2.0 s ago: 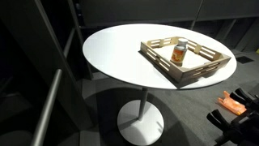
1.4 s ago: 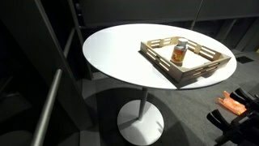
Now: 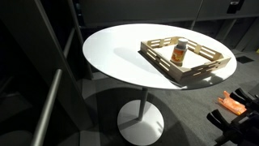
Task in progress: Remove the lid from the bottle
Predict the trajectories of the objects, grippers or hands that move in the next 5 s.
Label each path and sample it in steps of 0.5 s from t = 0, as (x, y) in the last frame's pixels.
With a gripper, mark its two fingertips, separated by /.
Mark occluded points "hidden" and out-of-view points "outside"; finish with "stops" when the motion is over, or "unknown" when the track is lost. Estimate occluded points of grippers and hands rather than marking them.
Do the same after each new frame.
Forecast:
gripper: (236, 11)/(231, 14) (217, 17)/(211, 21) (215, 18)/(209, 22) (203, 29)/(197, 33) (195, 34)/(191, 38) (189, 34)/(185, 39) (188, 35)/(184, 41) (186, 38)/(183, 43) stops

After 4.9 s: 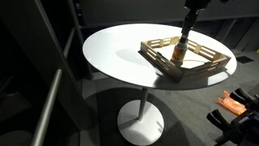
white bottle with orange label: (180, 52) (181, 50) (182, 49) (182, 48) (182, 47) (184, 48) (185, 48) (184, 48) (184, 48) (184, 47) (185, 45)
white bottle lid: (184, 40) (184, 40) (185, 39) (185, 38) (185, 37) (188, 37) (188, 38) (188, 38) (188, 38) (188, 36) (189, 34)
gripper: (185, 39)/(182, 43) (187, 38)/(184, 42) (189, 37)/(186, 41) (189, 37)/(187, 40) (189, 36)/(186, 38) (192, 37)/(188, 39) (192, 38)/(188, 40) (192, 38)/(189, 40) (191, 37)/(190, 41) (190, 35)/(191, 38) (191, 33)/(192, 37)

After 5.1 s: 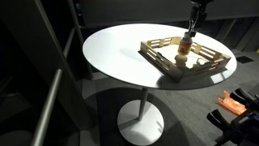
white bottle with orange label: (185, 45) (186, 48) (186, 48) (187, 48) (185, 46) (178, 46) (179, 46) (181, 47) (182, 47) stops
white bottle lid: (189, 34) (189, 38) (189, 38) (190, 38) (188, 36) (183, 36) (183, 37) (184, 37) stops
gripper: (191, 33)/(192, 37) (191, 37)/(192, 40) (191, 36)/(193, 40) (191, 36)/(194, 39) (190, 35)/(193, 38) (184, 34)/(185, 37) (185, 36)/(184, 39) (188, 35)/(186, 38) (190, 36)/(188, 39) (194, 28)/(190, 34) (193, 27)/(188, 33)

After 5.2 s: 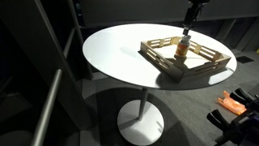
white bottle with orange label: (183, 47) (183, 47) (183, 47) (182, 47) (181, 47) (183, 47) (184, 43) (181, 41) (182, 47) (184, 49) (188, 44)
white bottle lid: (187, 37) (187, 37) (186, 37) (186, 36) (185, 36) (186, 36) (187, 33) (185, 31) (186, 37) (188, 38) (192, 33)
gripper: (191, 29)/(185, 35) (190, 33)/(183, 39) (188, 36)/(184, 39) (186, 36)/(183, 38) (185, 36)/(183, 39) (185, 36)/(185, 39) (186, 32)/(187, 36) (184, 29)/(184, 32) (185, 37)/(185, 40) (187, 37)/(187, 40) (197, 37)/(197, 39)

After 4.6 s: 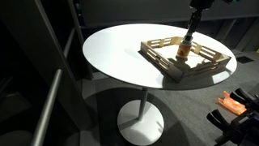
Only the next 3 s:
white bottle with orange label: (185, 49) (189, 43) (193, 37) (191, 36) (186, 47) stops
white bottle lid: (188, 38) (193, 32) (197, 25) (191, 28) (171, 53) hidden hidden
gripper: (188, 37)/(187, 40) (198, 35)/(198, 37) (196, 25)/(195, 27) (197, 22)/(195, 24) (199, 17)/(196, 23) stops

